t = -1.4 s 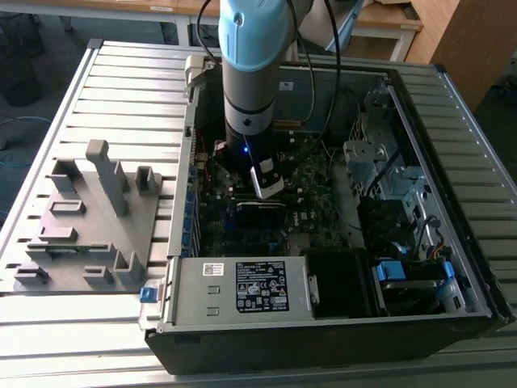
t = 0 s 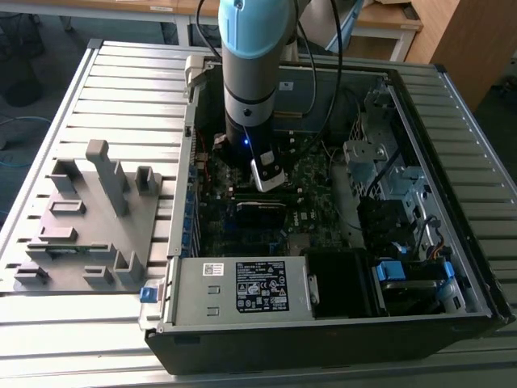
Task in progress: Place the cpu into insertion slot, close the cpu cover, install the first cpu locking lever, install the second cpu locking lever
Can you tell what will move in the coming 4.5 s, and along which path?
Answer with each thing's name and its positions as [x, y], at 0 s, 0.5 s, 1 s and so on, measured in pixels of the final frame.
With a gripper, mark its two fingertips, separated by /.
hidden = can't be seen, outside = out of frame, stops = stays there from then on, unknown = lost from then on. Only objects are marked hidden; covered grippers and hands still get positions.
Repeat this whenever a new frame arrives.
black robot gripper: [243, 179]/[247, 179] [246, 177]/[250, 177] [250, 175]/[254, 175] [252, 171]/[256, 171] [255, 168]/[259, 168] [260, 166]/[264, 166] [263, 166]/[267, 166] [265, 167]/[269, 167] stops

